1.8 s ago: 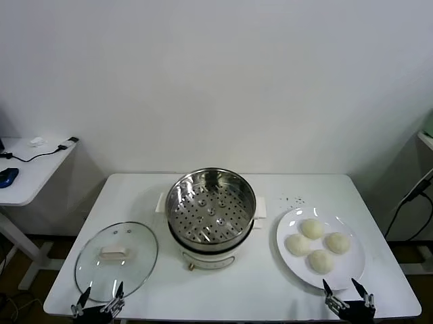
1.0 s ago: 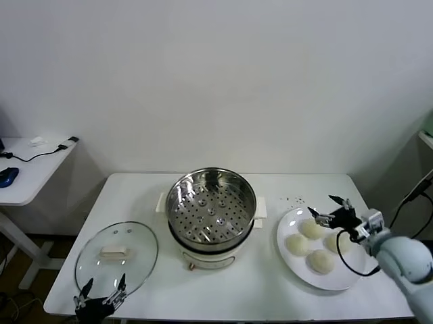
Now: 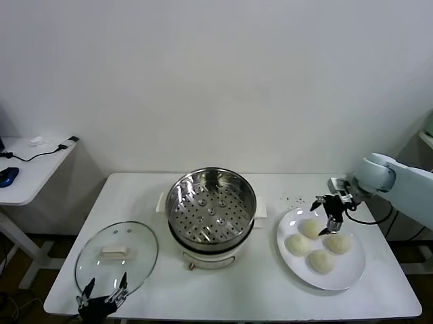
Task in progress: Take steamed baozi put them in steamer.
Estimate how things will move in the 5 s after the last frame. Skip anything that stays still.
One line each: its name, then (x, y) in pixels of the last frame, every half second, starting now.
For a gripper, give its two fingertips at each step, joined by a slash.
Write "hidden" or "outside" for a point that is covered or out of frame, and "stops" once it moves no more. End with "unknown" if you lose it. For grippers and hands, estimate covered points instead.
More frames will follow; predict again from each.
white steamed baozi: (312, 228) (311, 228) (310, 227) (310, 226) (296, 220) (264, 208) (232, 196) (221, 193) (217, 192) (212, 192) (212, 192)
robot's left gripper: (93, 279)/(123, 273) (93, 280)/(124, 274) (93, 283)/(124, 275) (91, 283)/(122, 275) (91, 283)/(122, 275) (94, 281)/(125, 274) (93, 278)/(124, 271) (93, 276)/(125, 269) (88, 276)/(120, 268) (88, 274)/(119, 266) (86, 269)/(117, 261)
robot's right gripper: (316, 211)/(322, 234) (317, 211)/(321, 234) (315, 215)/(319, 237) (315, 219)/(317, 235) (308, 193)/(312, 209) (248, 161)/(261, 178) (218, 185)/(238, 194) (210, 186)/(229, 191) (204, 185)/(224, 189) (210, 164)/(234, 173) (284, 158)/(301, 179)

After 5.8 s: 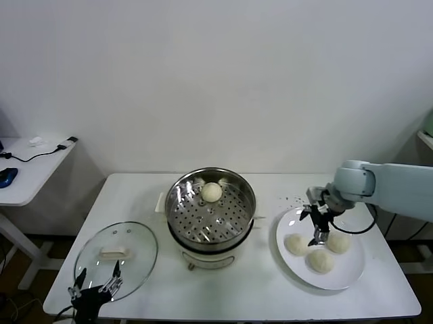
white steamed baozi: (298, 244) (297, 244) (296, 244) (298, 220) (281, 187) (229, 181) (198, 198) (193, 206) stops
robot's left gripper: (84, 269)/(116, 261) (85, 271)/(117, 263) (86, 272)/(117, 263) (88, 270)/(120, 262) (93, 268)/(124, 261) (94, 266)/(125, 259) (93, 266)/(124, 259) (92, 266)/(123, 259) (91, 266)/(123, 259) (89, 265)/(121, 257) (87, 267)/(119, 259)
robot's right gripper: (304, 223)/(310, 248) (304, 229)/(308, 254) (301, 233)/(303, 251) (298, 221)/(301, 238) (281, 162)/(287, 180) (217, 168)/(219, 188) (200, 192)/(201, 211) (195, 197)/(195, 215) (199, 185)/(201, 210) (271, 167)/(278, 192) (322, 212)/(331, 239)

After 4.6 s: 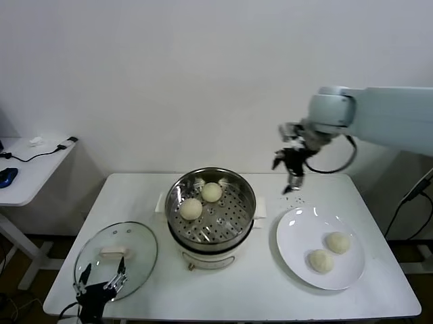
white steamed baozi: (321, 261) (321, 261) (321, 261) (321, 261) (316, 234) (287, 218) (243, 220) (216, 227) (214, 234) (211, 233) (210, 232)
robot's right gripper: (289, 175)/(297, 200) (324, 220)/(334, 247) (324, 241)/(330, 268) (324, 250)/(329, 274) (319, 232)/(324, 249) (267, 169)/(279, 185) (214, 197)/(234, 205) (210, 226)/(229, 230) (205, 228)/(224, 231) (197, 223)/(224, 229) (238, 173)/(260, 191)

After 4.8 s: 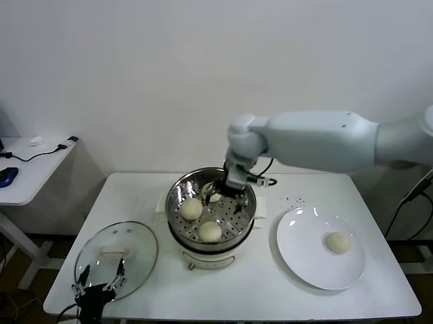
white steamed baozi: (338, 242) (338, 242) (338, 242) (338, 242) (338, 242) (329, 225) (315, 197) (258, 184) (236, 199) (234, 208) (232, 209)
robot's right gripper: (213, 197)/(239, 208) (289, 170)/(304, 193) (333, 207)/(341, 231) (341, 227)/(348, 251) (338, 229)/(344, 252) (338, 232)/(343, 252) (311, 185)/(317, 205) (250, 172)/(255, 193) (239, 191)/(242, 211) (236, 200)/(237, 220) (232, 191)/(234, 215)

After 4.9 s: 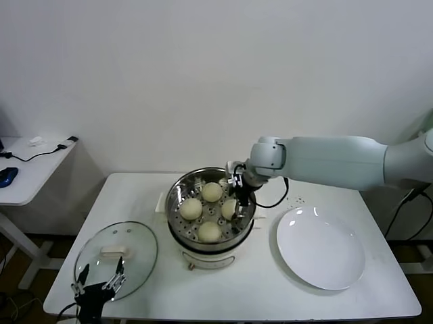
glass lid with white handle: (116, 261) (116, 261) (116, 261) (116, 261) (116, 261) (116, 261) (116, 261) (116, 261) (115, 260) (106, 253) (98, 246)
robot's left gripper: (87, 265)/(119, 257) (86, 263)/(118, 256) (81, 260)/(114, 253) (74, 251)/(108, 246) (65, 248)/(101, 245) (60, 248)/(94, 255) (86, 254)/(104, 266) (98, 241)/(110, 254) (102, 239)/(110, 251) (106, 244)/(108, 247) (92, 234)/(93, 235)
robot's right gripper: (233, 195)/(235, 218) (235, 159)/(234, 182) (275, 104)/(259, 122) (333, 119)/(309, 130) (353, 205)/(328, 210) (353, 237)/(326, 240) (357, 247)/(329, 249) (365, 250)/(337, 252) stops

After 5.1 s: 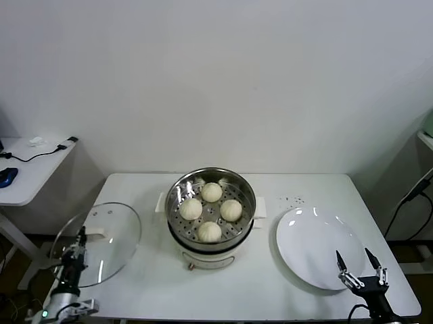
glass lid with white handle: (96, 244) (93, 207) (139, 199) (182, 199) (205, 202) (211, 206) stops
robot's left gripper: (84, 228)/(85, 229) (73, 188)/(75, 190) (123, 177)/(124, 179) (166, 174)/(167, 176) (195, 178)/(196, 180) (201, 182)/(202, 184) (200, 185)/(201, 186) (199, 183)/(200, 187) (199, 178)/(203, 193) (200, 175)/(212, 193) (137, 183)/(168, 193)
robot's right gripper: (366, 248)/(337, 250) (365, 248)/(335, 249) (361, 249)/(331, 250) (360, 249)/(330, 250) (364, 251)/(334, 252) (365, 253)/(335, 253) (366, 253)/(335, 254) (365, 252)/(334, 253) (362, 251)/(331, 252) (356, 252)/(327, 252) (350, 250)/(321, 250)

